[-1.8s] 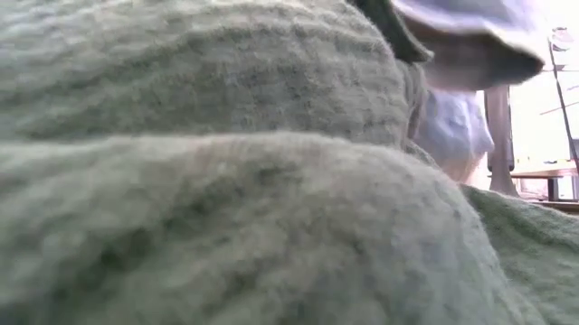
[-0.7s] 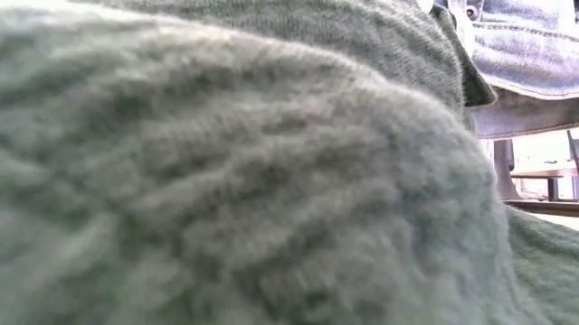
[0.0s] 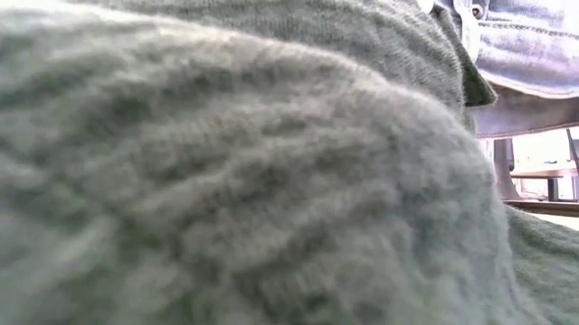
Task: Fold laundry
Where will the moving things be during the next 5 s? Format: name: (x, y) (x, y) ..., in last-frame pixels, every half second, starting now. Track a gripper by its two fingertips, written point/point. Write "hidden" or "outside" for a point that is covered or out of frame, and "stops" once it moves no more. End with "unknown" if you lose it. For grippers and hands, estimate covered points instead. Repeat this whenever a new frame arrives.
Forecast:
light blue denim shorts: (516, 51) (504, 47) (498, 60) (500, 81) (502, 79) (502, 90) (499, 99) (495, 97) (479, 92) (479, 85) (493, 77)
green crinkled shirt: (264, 164) (261, 167) (258, 170) (254, 172) stops
robot's right gripper: outside outside outside outside outside outside outside outside/(483, 8) outside outside outside

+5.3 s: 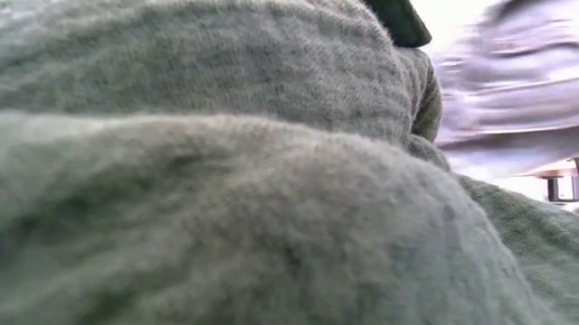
light blue denim shorts: (502, 72) (399, 86) (404, 86) (414, 86) (425, 86) (438, 86) (478, 72) (481, 55) (487, 55) (519, 78) (471, 74)
robot's left gripper: outside outside outside outside outside outside outside outside outside outside (338, 126)/(344, 122)

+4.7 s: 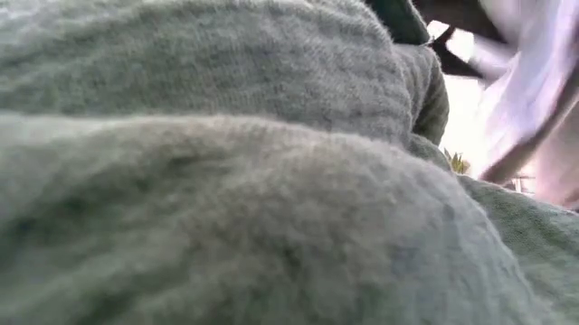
light blue denim shorts: (534, 90) (430, 63) (472, 57) (489, 47) (508, 60) (522, 92) (496, 96) (495, 100) (505, 102) (511, 107) (511, 116)
robot's left gripper: (486, 73)/(509, 44) (325, 85)/(327, 82) outside outside outside outside outside stops
robot's right gripper: outside outside outside outside outside outside outside outside outside outside (456, 37)/(456, 37)

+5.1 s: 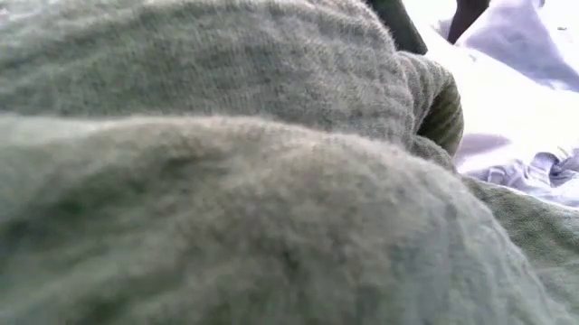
light blue denim shorts: (511, 117) (509, 119) (507, 121) (507, 120) (508, 117) (510, 117) (507, 117) (511, 131) (516, 149) (522, 149) (525, 153)
robot's left gripper: outside outside (487, 69)/(520, 57) (465, 116)/(490, 111) (450, 156)/(470, 147) (490, 120)/(511, 110) (395, 110)/(406, 112) (266, 31)/(273, 34) (261, 17)/(273, 11) stops
robot's right gripper: (450, 44)/(450, 44) (442, 54)/(442, 53) (441, 54)/(441, 54) (445, 52)/(445, 52) (475, 30)/(474, 30) (464, 37)/(464, 37) (457, 42)/(457, 42) (481, 83)/(480, 83) (532, 157)/(531, 157) outside outside

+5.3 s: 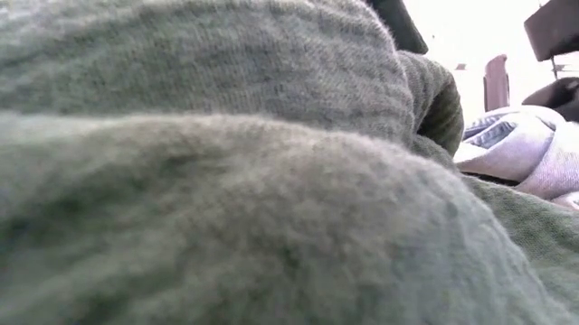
light blue denim shorts: (525, 158) (525, 163) (525, 165) (517, 136) (500, 107) hidden hidden hidden hidden hidden hidden
robot's left gripper: (262, 16)/(273, 11) (263, 14)/(273, 9) (264, 13)/(275, 8) (264, 13)/(274, 8) (260, 9)/(270, 7) outside outside outside outside outside outside
robot's right gripper: outside outside outside outside/(577, 125) outside outside outside outside (204, 2)/(204, 4) (208, 20)/(208, 21) (219, 64)/(220, 65)

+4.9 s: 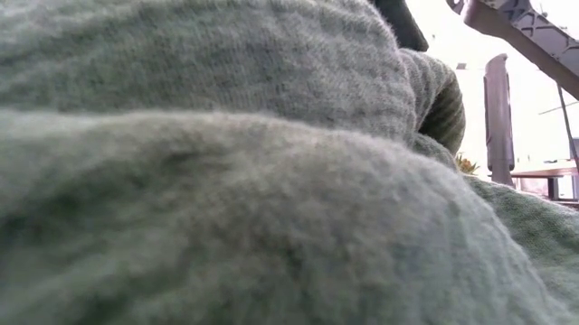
robot's right gripper: (223, 68)/(224, 69) (223, 62)/(224, 64) (272, 108)/(283, 114) (278, 98)/(292, 105) (276, 95)/(279, 95) (262, 168)/(262, 168) (262, 133)/(262, 133) outside outside outside outside

